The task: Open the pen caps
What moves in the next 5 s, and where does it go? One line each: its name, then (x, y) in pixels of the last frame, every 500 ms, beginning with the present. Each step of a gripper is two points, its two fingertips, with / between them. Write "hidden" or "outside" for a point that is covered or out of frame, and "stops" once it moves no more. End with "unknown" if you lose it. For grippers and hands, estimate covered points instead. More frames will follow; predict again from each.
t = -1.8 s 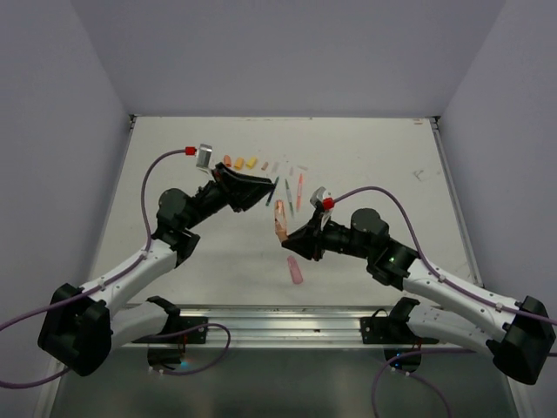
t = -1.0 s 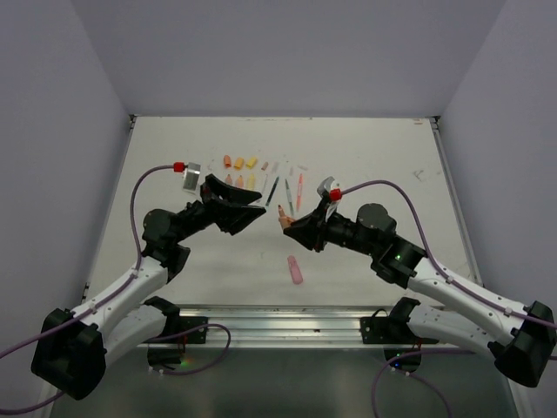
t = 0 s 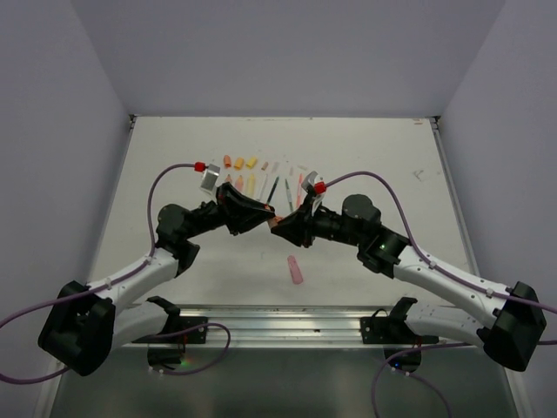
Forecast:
orange highlighter: (273, 218) (273, 211) (273, 207) (273, 208) (277, 211) (287, 206) (312, 192) (312, 191) stops
robot's left gripper: (274, 209)/(274, 212) (274, 203)/(274, 204) (274, 196)/(275, 198) (275, 198)/(275, 200) (276, 197)/(276, 198) (261, 175)/(275, 193) (226, 187)/(252, 191) (218, 210)/(244, 214) (218, 211)/(244, 214) (220, 216)/(246, 218) (226, 227)/(250, 226)
robot's right gripper: (272, 228)/(274, 225) (274, 240)/(282, 226) (276, 226)/(286, 209) (271, 214)/(280, 199) (273, 211)/(275, 208) (285, 207)/(287, 204) (311, 191)/(313, 191) (312, 190)/(314, 190) (315, 186)/(322, 188) (323, 187)/(339, 188) (299, 259)/(316, 252)

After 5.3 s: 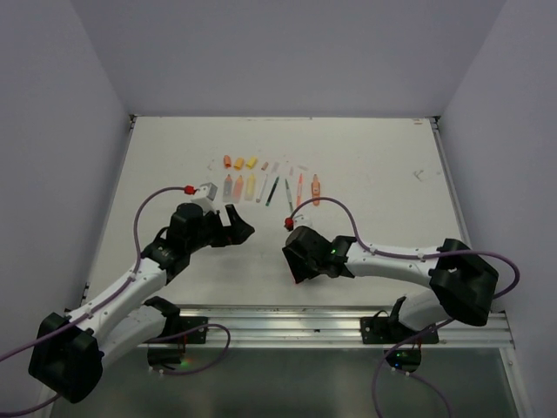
pink highlighter: (295, 270) hidden hidden hidden (286, 247) (286, 244) (287, 242) (283, 231) (282, 228) stops
robot's left gripper: (229, 230)/(252, 229) (231, 231)/(254, 229) (236, 230)/(258, 228) (251, 236)/(271, 234) (269, 240)/(283, 239) (277, 238)/(284, 236) (285, 234)/(286, 234) (277, 217)/(277, 217) (281, 221)/(281, 222) (281, 219)/(281, 219) (281, 216)/(281, 217)
robot's right gripper: (295, 273)/(311, 265) (293, 275)/(307, 268) (291, 276)/(303, 270) (290, 270)/(298, 266) (286, 255)/(293, 251) (284, 253)/(291, 249) (285, 253)/(295, 247) (286, 239)/(300, 229) (280, 237)/(287, 227) (282, 236)/(284, 232) (280, 237)/(282, 233)

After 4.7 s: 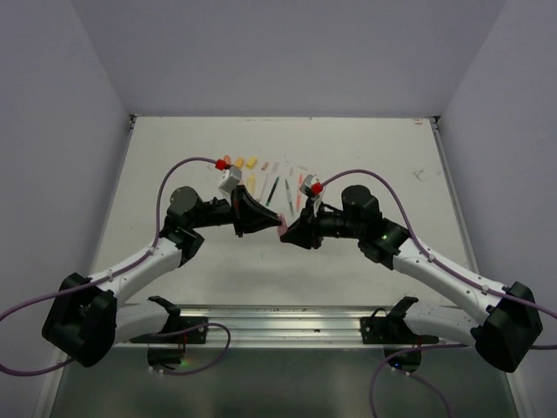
pink highlighter: (283, 227) (281, 223) (283, 218) (283, 201) (281, 201) (281, 209) (281, 213) (282, 214) stops
robot's left gripper: (281, 219)/(281, 220) (281, 212)/(281, 213) (283, 207)/(283, 208) (281, 187)/(281, 187) (275, 185)/(275, 186) (279, 197)/(279, 197) (278, 199)/(278, 200) stops
robot's right gripper: (282, 237)/(283, 233) (279, 235)/(280, 231) (280, 235)/(281, 232) (284, 260)/(287, 251) (293, 256)/(300, 243) (288, 241)/(296, 228) (282, 233)/(288, 221) (283, 233)/(284, 229) (283, 235)/(287, 224) (283, 239)/(284, 231) (283, 239)/(283, 235)

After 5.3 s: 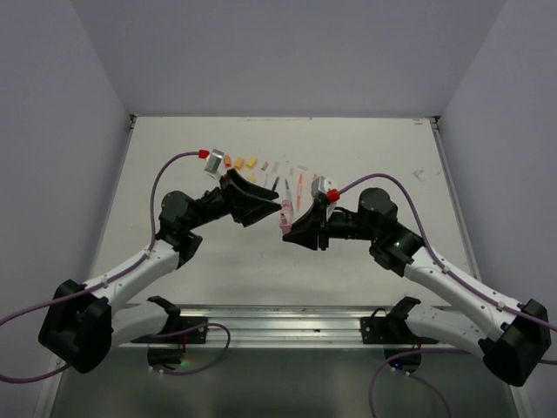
pink highlighter: (285, 218) (282, 214) (280, 212) (279, 212) (277, 208) (275, 204) (275, 204) (277, 209) (297, 201) (318, 192) (328, 190)
robot's left gripper: (277, 194)/(280, 204) (262, 185)/(270, 204) (276, 195)/(281, 206) (283, 202)/(284, 205) (281, 195)/(282, 198) (281, 194)/(282, 197) (281, 195)/(282, 198) (280, 188)/(284, 198) (248, 165)/(272, 179) (191, 183)/(224, 182) (172, 194)/(207, 193)
robot's right gripper: (283, 236)/(284, 231) (279, 226)/(280, 221) (275, 223)/(276, 219) (275, 223)/(276, 219) (280, 231)/(287, 214) (279, 223)/(287, 204) (272, 215)/(277, 201) (273, 212)/(275, 207) (289, 209)/(292, 207) (328, 192)/(332, 192) (324, 194)/(327, 194)

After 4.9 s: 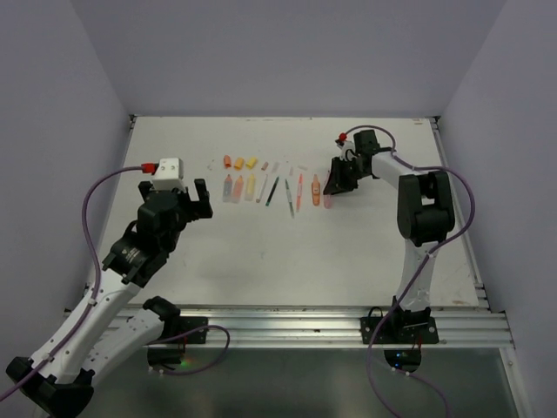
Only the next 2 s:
robot's left gripper: (172, 193)/(207, 192) (171, 197)/(206, 196) (167, 196)/(203, 195) (141, 185)/(180, 180) (110, 197)/(150, 189)
robot's right gripper: (325, 193)/(328, 193) (323, 193)/(333, 195) (346, 171)/(369, 172) (410, 153)/(450, 158) (423, 181)/(466, 183)

